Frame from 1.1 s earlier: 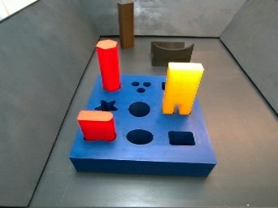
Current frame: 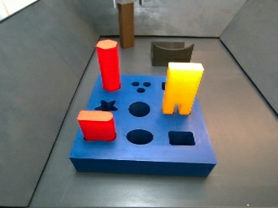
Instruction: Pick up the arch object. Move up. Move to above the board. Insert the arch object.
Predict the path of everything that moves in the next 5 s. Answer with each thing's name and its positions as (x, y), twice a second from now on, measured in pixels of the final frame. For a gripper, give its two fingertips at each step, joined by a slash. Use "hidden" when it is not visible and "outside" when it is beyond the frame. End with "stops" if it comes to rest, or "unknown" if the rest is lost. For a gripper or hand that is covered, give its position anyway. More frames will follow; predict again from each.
brown arch block: (126, 25) (128, 25) (129, 24) (127, 21) (127, 16) (128, 10) (128, 5) hidden (123, 2) (125, 6) (130, 10)
gripper: (141, 5)/(117, 8) (133, 16)/(124, 18) (133, 14)/(124, 15) (133, 14)/(123, 16) (133, 1)/(123, 2) outside outside outside outside outside outside

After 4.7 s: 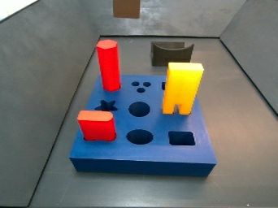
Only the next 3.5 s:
brown arch block: (126, 8) (133, 12) (139, 11) (148, 13) (162, 23) (173, 35) (179, 46) (182, 52)
gripper: outside outside outside outside outside (191, 25)/(170, 25) (198, 35)/(178, 35) (189, 42)/(171, 42)

